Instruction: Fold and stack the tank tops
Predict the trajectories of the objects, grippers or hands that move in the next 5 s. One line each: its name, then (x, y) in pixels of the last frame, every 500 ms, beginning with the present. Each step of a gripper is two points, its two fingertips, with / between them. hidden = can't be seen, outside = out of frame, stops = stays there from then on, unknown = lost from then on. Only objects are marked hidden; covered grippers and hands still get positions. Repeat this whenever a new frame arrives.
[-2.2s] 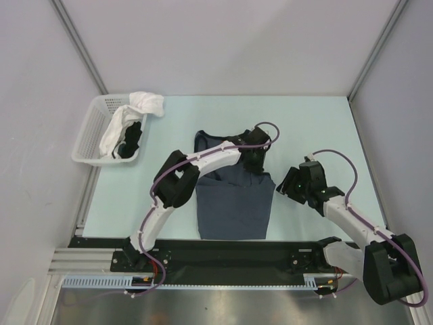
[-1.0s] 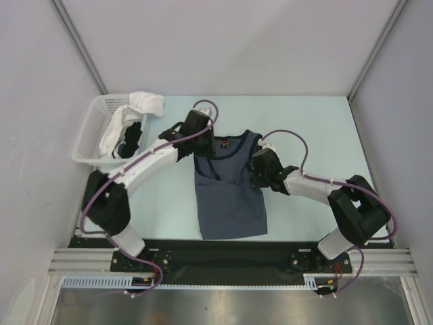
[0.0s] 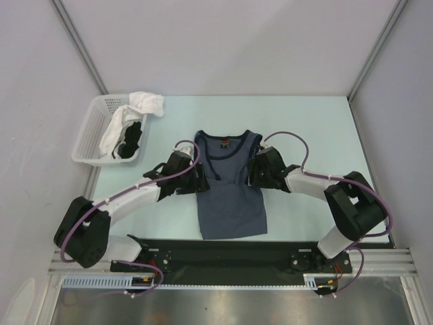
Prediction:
blue-gray tank top: (229, 187) (229, 179) (229, 171) (229, 171) (229, 171) (229, 173) (228, 184) (225, 186) (224, 190) (224, 189) (225, 181)
robot's left gripper: (193, 189)/(209, 187) (203, 178)/(206, 178) (186, 179)/(202, 175) (192, 209)/(208, 207) (199, 210)/(211, 208) (205, 217)/(205, 217) (203, 239)/(203, 239) (199, 220)/(199, 220) (195, 238)/(195, 238) (196, 240)/(196, 240) (199, 223)/(199, 223)
robot's right gripper: (247, 182)/(258, 183) (247, 174)/(251, 175) (246, 172)/(264, 176) (254, 211)/(267, 213) (255, 216)/(260, 217) (260, 220)/(260, 220) (264, 236)/(264, 236) (256, 209)/(261, 209) (252, 242)/(264, 242) (251, 243)/(251, 243) (251, 215)/(251, 215)

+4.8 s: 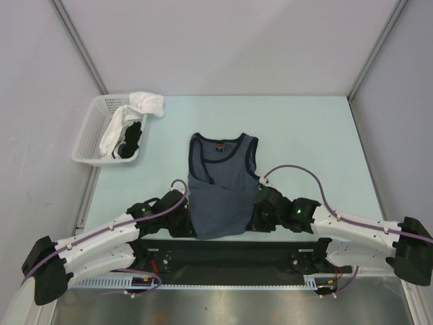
blue-gray tank top: (224, 186) (225, 174) (226, 166) (227, 162) (227, 159) (227, 157) stops
robot's left gripper: (195, 235)/(195, 235) (202, 198)/(202, 198) (196, 162)/(196, 162) (197, 147)/(197, 147) (192, 145)/(206, 138) (182, 145)/(201, 137) (193, 142)/(203, 138) (187, 136)/(203, 128) (178, 146)/(195, 137) (181, 158)/(199, 150) (179, 157)/(198, 150)
robot's right gripper: (248, 229)/(248, 229) (254, 188)/(254, 188) (252, 154)/(252, 154) (250, 137)/(250, 137) (242, 131)/(253, 136) (248, 136)/(263, 141) (243, 136)/(254, 138) (241, 134)/(254, 138) (249, 146)/(267, 150) (243, 144)/(260, 148) (245, 151)/(245, 151)

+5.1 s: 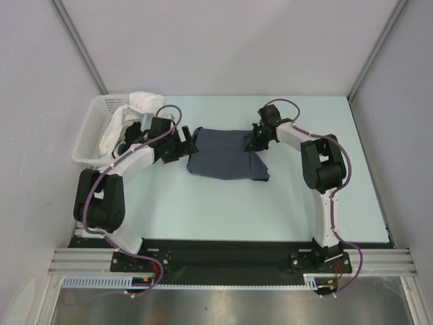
blue-gray tank top: (226, 154) (282, 164) (338, 175) stops
black tank top: (131, 140) (131, 140) (131, 140) (131, 140) (131, 140) (130, 139) (153, 130) (211, 130) (238, 166) stops
robot's left gripper: (179, 158)/(197, 151) (184, 159)/(202, 153) (186, 161)/(205, 156) (164, 151)/(184, 142) (113, 127)/(131, 112) (132, 143)/(132, 143) (124, 105)/(124, 105) (201, 135)/(219, 133) (186, 152)/(208, 150) (183, 178)/(204, 177) (168, 168)/(189, 164)
robot's right gripper: (249, 150)/(249, 150) (337, 172)/(337, 172) (354, 192)/(354, 192) (375, 181)/(374, 205) (356, 154)/(367, 176) (330, 140)/(346, 159) (305, 138)/(323, 151) (284, 140)/(302, 148) (250, 168)/(261, 168) (238, 177)/(238, 177) (260, 119)/(260, 119)

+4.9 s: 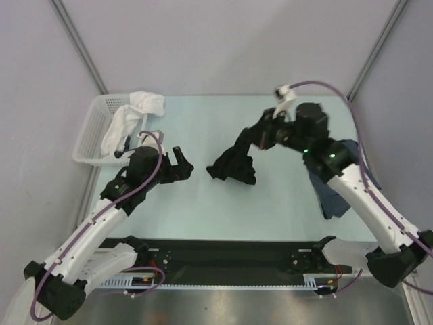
black tank top: (235, 162) (243, 171) (246, 175) (246, 175) (245, 170) (241, 174) (240, 189) (224, 174) stops
robot's left gripper: (170, 170)/(192, 166) (182, 175)/(202, 173) (208, 176)/(228, 180) (226, 163)/(241, 170) (220, 159)/(220, 159) (171, 136)/(171, 136) (134, 164)/(134, 164) (151, 151)/(151, 151) (146, 148)/(165, 137) (159, 171)/(177, 163) (162, 173)/(179, 165)
robot's right gripper: (241, 134)/(241, 134) (284, 159)/(284, 159) (286, 150)/(286, 150) (289, 150)/(289, 150) (290, 144)/(290, 144) (304, 119)/(304, 119) (315, 138)/(315, 138) (284, 133)/(300, 144) (249, 172)/(257, 172) (226, 196)/(233, 194) (216, 187)/(224, 185)

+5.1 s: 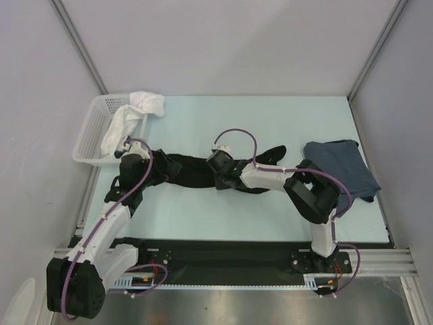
black tank top: (222, 173) (221, 174) (229, 182) (231, 183) (231, 183) (232, 182) (223, 186) (221, 193) (214, 192) (211, 189) (212, 187)
robot's left gripper: (162, 172)/(179, 165) (166, 175)/(183, 168) (183, 179)/(204, 179) (186, 192)/(207, 195) (195, 207)/(210, 209) (197, 195)/(197, 195) (168, 170)/(168, 170) (163, 172)/(163, 172) (154, 168)/(154, 168) stops
robot's right gripper: (219, 185)/(221, 185) (233, 180)/(233, 180) (267, 176)/(267, 176) (264, 177)/(264, 177) (262, 176)/(262, 176) (263, 183)/(263, 183) (246, 210)/(246, 210) (250, 222)/(253, 221) (247, 215)/(257, 213) (257, 207)/(272, 207) (272, 191)/(272, 191)

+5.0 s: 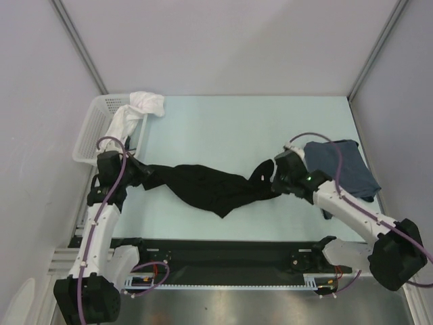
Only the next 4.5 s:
black tank top: (212, 187) (221, 173) (221, 173) (221, 173) (222, 175) (231, 184) (233, 184) (235, 185) (232, 183) (229, 182)
robot's left gripper: (152, 168)/(152, 168) (151, 177)/(165, 162) (159, 173)/(175, 163) (160, 176)/(176, 166) (159, 176)/(175, 167) (168, 178)/(185, 172) (178, 183)/(189, 181) (186, 187)/(192, 187) (193, 179)/(193, 179) (189, 158)/(197, 153)
robot's right gripper: (274, 186)/(274, 186) (276, 148)/(290, 154) (248, 173)/(256, 173) (237, 181)/(247, 183) (244, 183)/(244, 183) (270, 194)/(270, 194) (276, 194)/(276, 194) stops

